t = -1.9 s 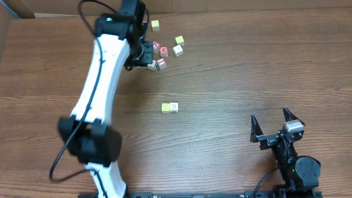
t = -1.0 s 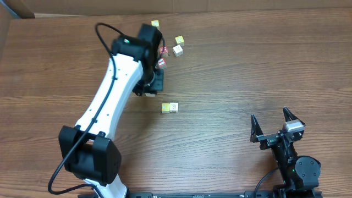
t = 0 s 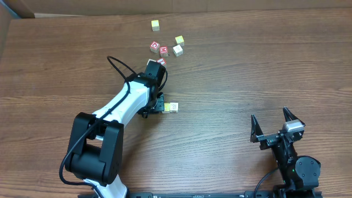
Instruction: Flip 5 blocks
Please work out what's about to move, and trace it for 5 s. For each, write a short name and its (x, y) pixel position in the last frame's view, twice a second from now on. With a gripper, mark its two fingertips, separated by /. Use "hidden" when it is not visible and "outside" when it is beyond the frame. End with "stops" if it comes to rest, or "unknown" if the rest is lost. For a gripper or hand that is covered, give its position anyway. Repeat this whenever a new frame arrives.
green letter block: hidden (150, 111) (148, 110) (149, 110) (150, 110) (155, 109) (157, 108) stops
robot's left gripper: (148, 109)/(152, 109) (142, 108)/(151, 107) (142, 95)/(143, 94) (136, 111)/(137, 111) (142, 108)/(143, 108) (148, 107)/(148, 107) (150, 105)/(150, 105) (152, 107)/(152, 107) (151, 111)/(151, 111) (121, 83)/(130, 78) (101, 85)/(123, 70)

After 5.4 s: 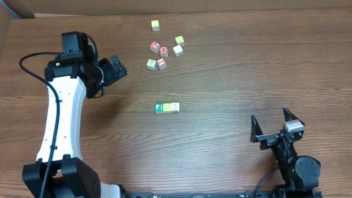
robot's right gripper: (249, 117)/(278, 108) (249, 117)/(278, 108) (249, 117)/(278, 108) (249, 117)/(278, 108) (249, 117)/(277, 107) (240, 124)/(265, 108) (253, 102)/(282, 87) (239, 35)/(265, 35) (216, 29)/(232, 34) (159, 57)/(177, 53) (157, 61)/(171, 58)

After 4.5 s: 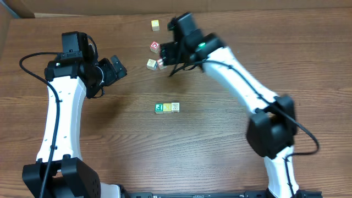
red letter I block: (162, 64) hidden hidden hidden hidden hidden hidden (195, 108) stops
robot's right gripper: (159, 57)/(177, 53) (157, 61)/(171, 58) (155, 65)/(169, 62) (160, 66)/(166, 64) (168, 61)/(174, 59) (189, 88)/(196, 87) (192, 107)/(198, 107) (188, 109)/(199, 109) (186, 104)/(198, 105) (202, 103)/(205, 103) (195, 110)/(196, 110)

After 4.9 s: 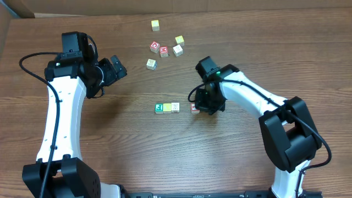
red letter I block: (195, 108) (191, 108) (188, 107) (187, 107) (186, 107) (186, 107) stops
robot's right gripper: (199, 111)/(200, 111) (192, 110)/(193, 111) (192, 105)/(194, 105) (191, 103)/(193, 103) (190, 103)/(192, 104) (189, 105)/(190, 105) (187, 107)/(188, 107) (186, 93)/(187, 93) (182, 89)/(183, 89) (183, 97)/(183, 97) (181, 99)/(181, 99)

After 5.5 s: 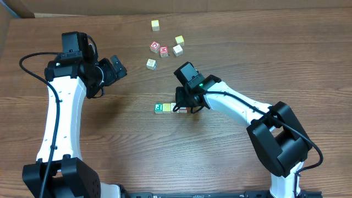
robot's right gripper: (181, 102)/(181, 102) (180, 99)/(180, 99) (179, 93)/(185, 94) (175, 77)/(183, 79) (156, 46)/(166, 47) (143, 58)/(159, 58) (144, 60)/(158, 62) (142, 64)/(155, 65) (149, 66)/(161, 67) (150, 62)/(164, 61) (147, 60)/(161, 57)

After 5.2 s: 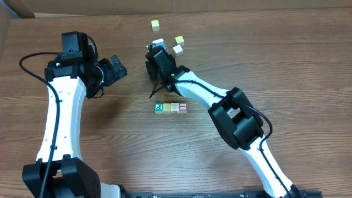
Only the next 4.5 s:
robot's right gripper: (150, 65)/(163, 61) (157, 66)/(162, 64) (183, 66)/(190, 65) (196, 97)/(202, 98) (195, 110)/(200, 110) (194, 110)/(199, 110) (191, 112)/(202, 113) (189, 110)/(203, 111) (203, 115)/(203, 115) (204, 115)/(204, 115)

